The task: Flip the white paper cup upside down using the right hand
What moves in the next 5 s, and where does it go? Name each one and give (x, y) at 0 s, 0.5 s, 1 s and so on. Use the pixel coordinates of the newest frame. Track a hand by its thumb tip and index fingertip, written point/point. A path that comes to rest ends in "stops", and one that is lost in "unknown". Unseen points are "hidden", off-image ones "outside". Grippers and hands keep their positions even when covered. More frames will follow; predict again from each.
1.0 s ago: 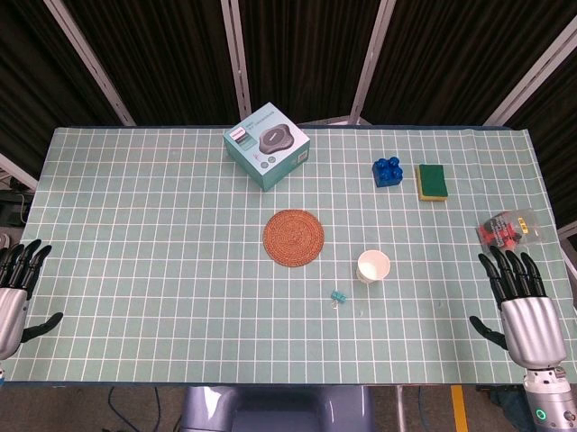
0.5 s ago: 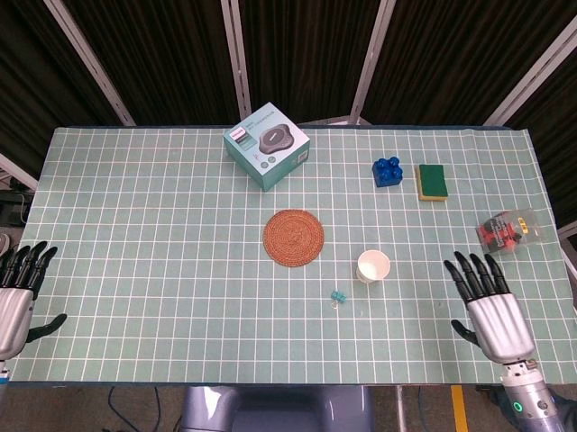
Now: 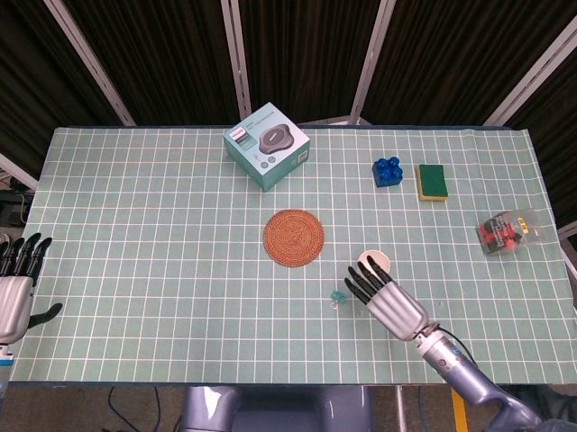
white paper cup: (372, 266) (374, 265) (381, 260) (377, 259) (357, 271) (350, 280) (343, 268) (352, 266) stops
right robot hand: (371, 306)/(345, 279) (372, 287)/(339, 267) (388, 275)/(347, 257) (380, 274)/(351, 256) (361, 286)/(342, 254) (353, 293)/(337, 260) (367, 298)/(337, 254) (339, 301)/(308, 277) (355, 289)/(313, 272) (362, 282)/(321, 270) (360, 283)/(322, 272)

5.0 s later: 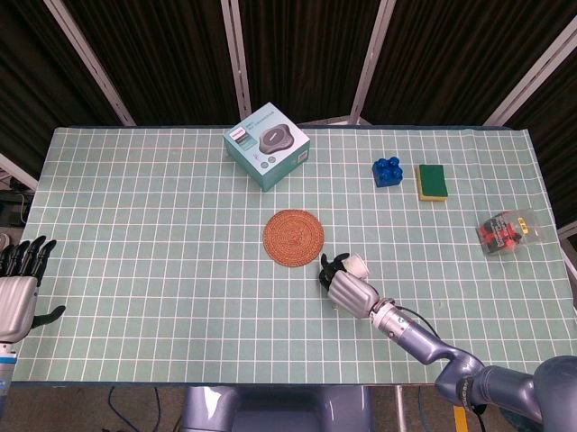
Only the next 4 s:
white paper cup: (352, 269) (341, 274) (334, 280) (323, 287) (325, 289) (336, 292) (340, 296) stops
right robot hand: (360, 283)/(322, 272) (343, 290)/(313, 264) (335, 295)/(318, 259) (323, 303)/(307, 267) (325, 304)/(310, 269) (337, 308)/(320, 272) (344, 319)/(323, 276) (356, 321)/(336, 274) (371, 317)/(353, 266)

